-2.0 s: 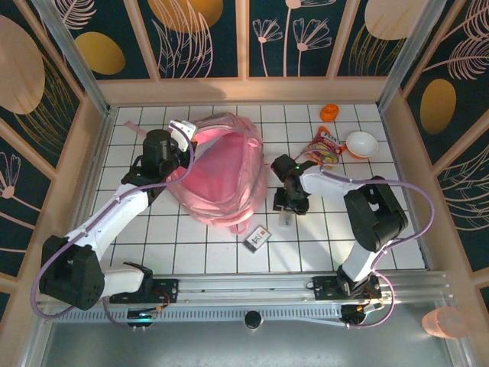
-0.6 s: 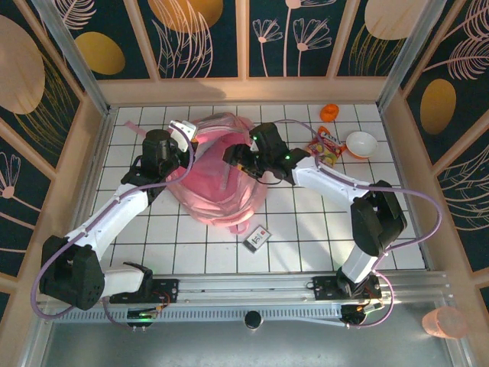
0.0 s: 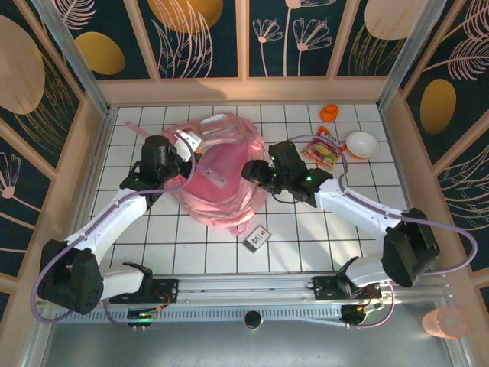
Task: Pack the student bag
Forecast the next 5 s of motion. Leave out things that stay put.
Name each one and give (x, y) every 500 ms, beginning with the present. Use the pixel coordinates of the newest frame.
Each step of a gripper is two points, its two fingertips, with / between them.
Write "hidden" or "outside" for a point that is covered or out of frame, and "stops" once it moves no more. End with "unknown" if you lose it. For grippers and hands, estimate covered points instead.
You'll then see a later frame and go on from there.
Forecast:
pink backpack: (216, 171) (216, 174) (215, 176) (215, 175) (215, 175) (217, 171) (225, 169) (229, 169) stops
small clear plastic case: (213, 177) (213, 180) (212, 183) hidden hidden hidden (230, 177) (232, 177) stops
robot's left gripper: (197, 148)/(199, 150) (206, 186)/(209, 196) (180, 160)/(196, 178) (172, 161)/(190, 175) (160, 157)/(181, 162) (149, 154)/(171, 157) (161, 159)/(177, 165) (174, 160)/(182, 173) (185, 164)/(189, 177) (190, 172)/(190, 175) (190, 171)/(190, 171)
robot's right gripper: (244, 172)/(257, 179) (254, 166)/(267, 171) (228, 170)/(244, 161) (221, 197)/(228, 176) (209, 205)/(212, 180) (222, 196)/(223, 188) (243, 167)/(244, 165) (250, 168)/(251, 166) stops

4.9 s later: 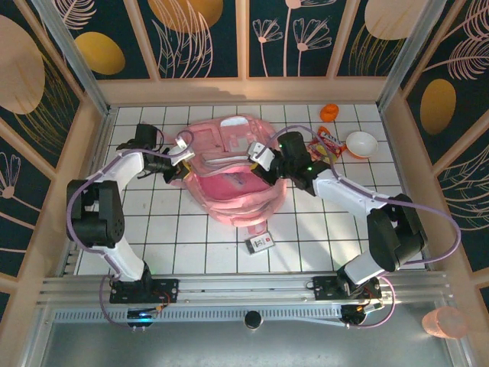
pink backpack: (232, 170) (230, 168) (229, 167) (229, 167) (229, 167) (226, 161) (223, 157) stops
robot's left gripper: (189, 171)/(189, 171) (192, 180)/(192, 180) (192, 178)/(192, 178) (192, 177)/(192, 177) (193, 179)/(193, 179) (199, 185)/(199, 185) (216, 184)/(222, 195) (203, 169)/(209, 188) (213, 174)/(213, 174) (213, 169)/(214, 171) (210, 170)/(212, 191)
robot's right gripper: (251, 167)/(252, 165) (247, 166)/(253, 160) (240, 177)/(249, 180) (228, 189)/(234, 199) (227, 185)/(228, 188) (226, 175)/(226, 175) (226, 165)/(226, 165) (236, 168)/(236, 168) (238, 167)/(239, 167) (236, 168)/(243, 169) (241, 172)/(249, 174)

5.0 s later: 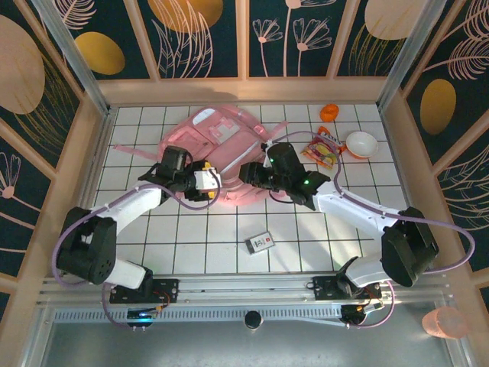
robot's left gripper: (210, 170)/(212, 191) (220, 174)/(220, 174) (222, 173)/(222, 173) (224, 172)/(224, 172) (229, 178)/(229, 178) (229, 179)/(229, 179) (230, 180)/(230, 180) (231, 180)/(231, 180) (231, 178)/(231, 178) (232, 178)/(232, 178) (224, 178)/(224, 178)
robot's right gripper: (240, 172)/(249, 174) (244, 178)/(253, 180) (233, 178)/(244, 180) (231, 173)/(243, 177) (247, 165)/(260, 171) (233, 173)/(247, 177) (243, 180)/(250, 182) (242, 180)/(254, 186) (240, 182)/(251, 188) (251, 182)/(252, 183) (255, 179)/(256, 179)

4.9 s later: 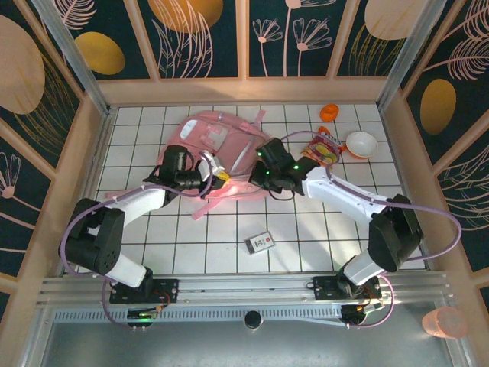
pink backpack: (222, 156) (221, 157) (219, 159) (217, 162) (217, 163) (217, 162) (216, 166) (214, 170) (213, 172) stops
robot's left gripper: (227, 178)/(227, 178) (209, 172)/(214, 186) (233, 174)/(237, 189) (232, 183)/(232, 183) (214, 184)/(215, 189) (218, 171)/(225, 193) (231, 181)/(231, 182) (206, 179)/(211, 192) (227, 181)/(230, 192) (226, 185)/(226, 185) (221, 178)/(225, 192)
robot's right gripper: (256, 179)/(256, 180) (253, 186)/(253, 186) (247, 189)/(247, 189) (259, 180)/(260, 180) (262, 177)/(262, 177) (242, 185)/(243, 185) (249, 182)/(249, 182) (250, 184)/(250, 184) (239, 190)/(239, 190) (249, 182)/(249, 182) (254, 178)/(254, 178)

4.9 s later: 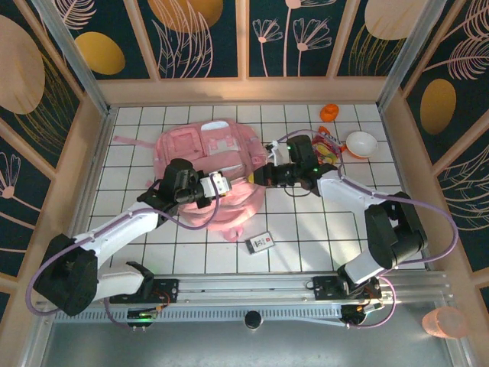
pink backpack: (211, 174) (210, 174) (209, 175) (209, 175) (209, 175) (212, 176) (215, 179) (224, 177) (231, 175) stops
robot's left gripper: (223, 180)/(225, 188) (220, 163)/(228, 182) (228, 158)/(238, 174) (230, 165)/(243, 180) (238, 169)/(238, 169) (233, 168)/(233, 168) (234, 173)/(234, 173) (234, 178)/(234, 178) (231, 180)/(233, 187) (222, 175)/(228, 198) (223, 179)/(229, 196)
robot's right gripper: (250, 179)/(251, 179) (248, 181)/(249, 181) (244, 191)/(244, 191) (244, 192)/(244, 192) (247, 190)/(247, 190) (251, 182)/(252, 182) (259, 167)/(259, 167) (260, 157)/(260, 157) (276, 142)/(282, 142) (289, 137)/(300, 132) (313, 131)/(327, 128)

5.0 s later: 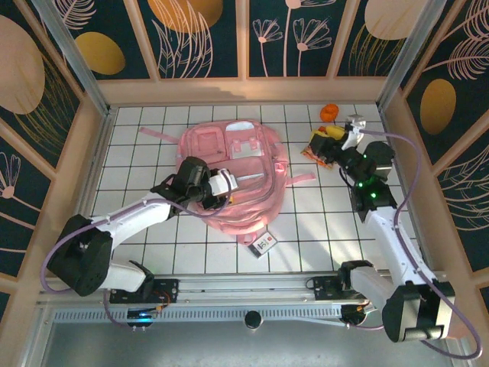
pink backpack: (235, 176) (231, 174) (228, 172) (227, 172) (224, 175) (225, 175) (225, 175) (225, 174) (227, 171) stops
robot's left gripper: (224, 179)/(230, 196) (203, 172)/(212, 191) (227, 177)/(231, 197) (224, 184)/(225, 184) (222, 184)/(222, 184) (222, 183)/(223, 183) (223, 180)/(223, 180) (224, 176)/(224, 176) (226, 161)/(236, 172) (199, 164)/(214, 160) (193, 184)/(204, 173)
robot's right gripper: (313, 131)/(326, 128) (304, 139)/(321, 134) (298, 144)/(314, 134) (290, 153)/(303, 141) (259, 177)/(263, 160) (249, 185)/(249, 171) (249, 185)/(249, 176) (250, 175)/(250, 175) (248, 176)/(248, 176) (254, 171)/(254, 171) (254, 172)/(254, 172)

